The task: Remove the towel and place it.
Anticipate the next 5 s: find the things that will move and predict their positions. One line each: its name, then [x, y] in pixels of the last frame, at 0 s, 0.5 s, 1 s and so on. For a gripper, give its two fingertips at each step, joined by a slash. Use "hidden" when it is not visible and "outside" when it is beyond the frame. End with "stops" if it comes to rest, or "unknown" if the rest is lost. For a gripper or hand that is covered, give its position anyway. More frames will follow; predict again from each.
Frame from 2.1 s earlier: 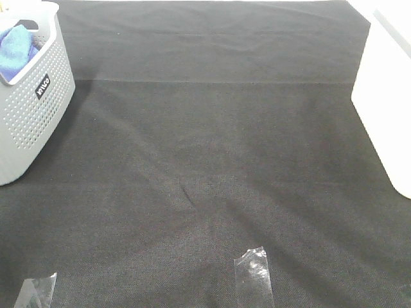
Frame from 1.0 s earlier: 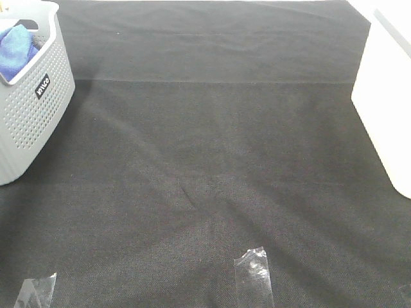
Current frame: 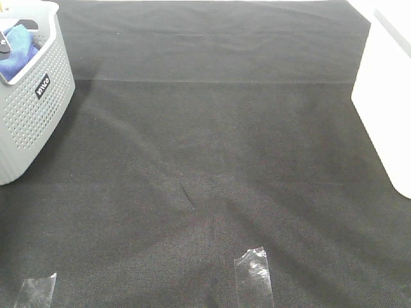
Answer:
blue towel: [14, 54] [14, 54] [14, 54] [14, 53] [11, 49] [16, 50] [42, 57] [77, 59] [93, 55] [95, 55] [99, 60]
right gripper: outside outside outside outside outside outside [361, 133]/[383, 88] [262, 117]/[293, 65] [173, 98]/[194, 55] [133, 110]/[153, 63] [137, 115]/[151, 80]

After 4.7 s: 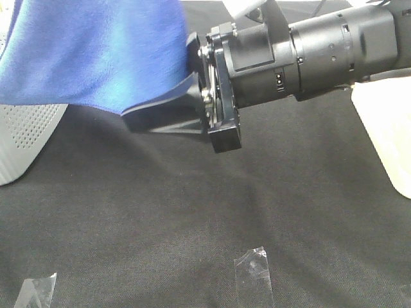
blue towel: [95, 55] [101, 62] [106, 69] [149, 73] [191, 77] [212, 64] [195, 57] [189, 53] [188, 51] [192, 49] [206, 49]
right gripper: [124, 119]/[145, 69] [143, 113]/[154, 85] [162, 107]/[163, 100] outside outside outside outside outside outside outside outside

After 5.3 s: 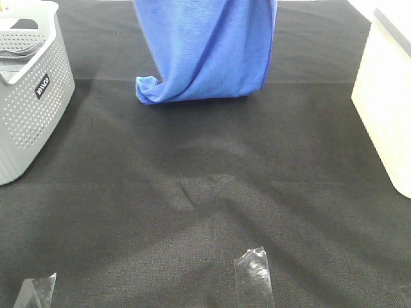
blue towel: [208, 49] [203, 54] [189, 63] [206, 70] [205, 125] [200, 193] [195, 220] [195, 223] stops
right gripper: outside outside outside [395, 3]/[399, 3] outside [384, 219]/[389, 214] [371, 288]/[376, 285] outside outside outside outside

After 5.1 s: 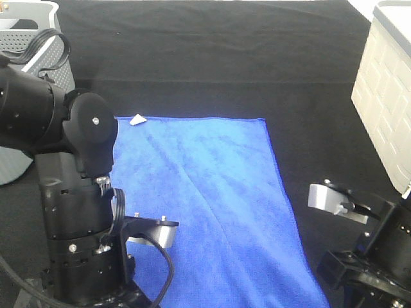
left gripper: outside outside outside outside [92, 124]/[135, 127] [89, 103]/[131, 103] [94, 111]/[132, 110] [82, 127]/[118, 126] [91, 126]/[123, 125] stops
right gripper: outside outside outside [312, 286]/[356, 282] [330, 140]/[365, 143] [324, 74]/[357, 80] [296, 74]/[323, 80] [282, 106]/[307, 111] [274, 119]/[299, 124] [274, 125]/[297, 130] [252, 128]/[276, 131]

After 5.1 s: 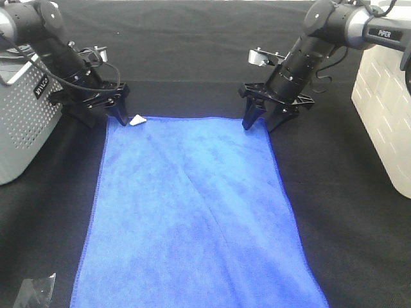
blue towel: [194, 223] [194, 223] [195, 223] [196, 222] [201, 214] [209, 204] [210, 194] [208, 191] [207, 198] [207, 204] [207, 206]
left gripper: [92, 126]/[124, 125] [117, 129]/[149, 131] [131, 132]/[154, 136] [139, 133]/[146, 136] [145, 113]/[149, 115] [151, 83]/[155, 85] [157, 64]/[161, 65] [159, 61]/[163, 62] [162, 78]/[166, 79] [165, 80]/[170, 79] [160, 77]/[170, 73]
right gripper: [246, 128]/[270, 131] [235, 128]/[261, 126] [239, 129]/[260, 127] [254, 129]/[259, 126] [263, 105]/[267, 104] [270, 73]/[274, 72] [269, 53]/[273, 52] [268, 51]/[271, 51] [262, 69]/[266, 69] [261, 78]/[266, 78] [262, 76]/[270, 74]

